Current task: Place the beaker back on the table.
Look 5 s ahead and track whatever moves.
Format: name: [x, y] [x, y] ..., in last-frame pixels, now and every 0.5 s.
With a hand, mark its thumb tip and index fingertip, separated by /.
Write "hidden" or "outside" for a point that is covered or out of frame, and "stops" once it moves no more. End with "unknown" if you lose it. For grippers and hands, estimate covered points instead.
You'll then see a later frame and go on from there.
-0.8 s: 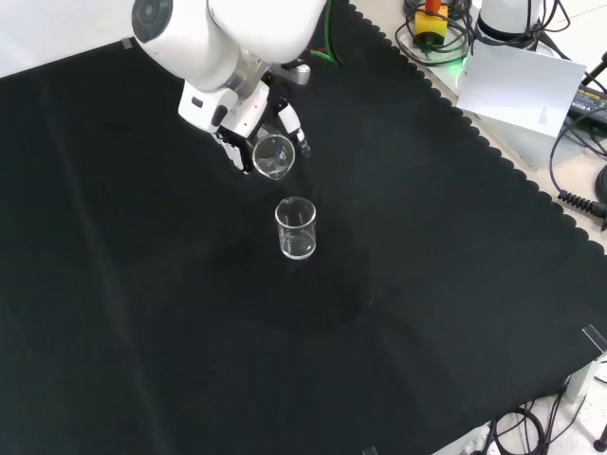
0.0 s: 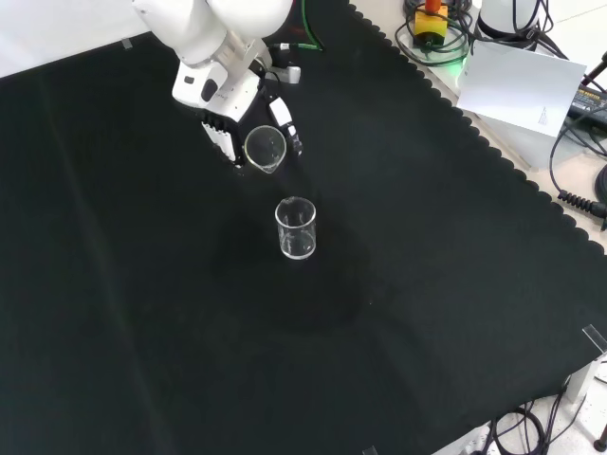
clear glass beaker: [265, 149] [261, 155] [258, 165] [251, 170] [248, 175] [246, 181] [245, 185] [244, 189] stops
white five-fingered robot hand: [299, 155]/[242, 168] [294, 162]/[238, 177] [291, 169]/[239, 186] [283, 173]/[232, 190] [280, 179]/[229, 195] [278, 184]/[227, 200] [277, 188]/[226, 203] [275, 192]/[225, 207] stops

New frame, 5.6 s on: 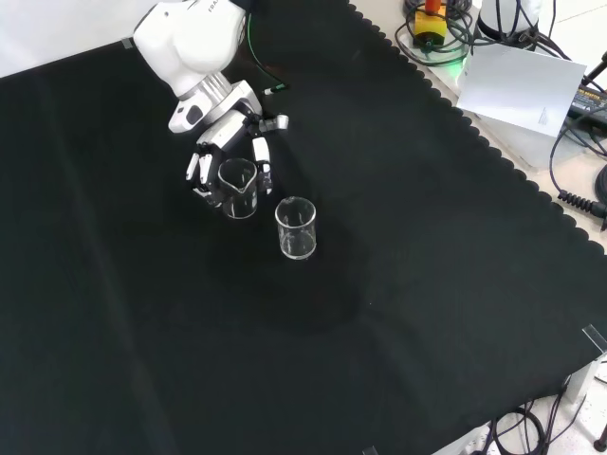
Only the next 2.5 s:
white five-fingered robot hand: [267, 192]/[219, 206] [266, 196]/[212, 211] [267, 196]/[201, 214] [265, 188]/[199, 204] [270, 166]/[200, 178] [274, 143]/[202, 152]

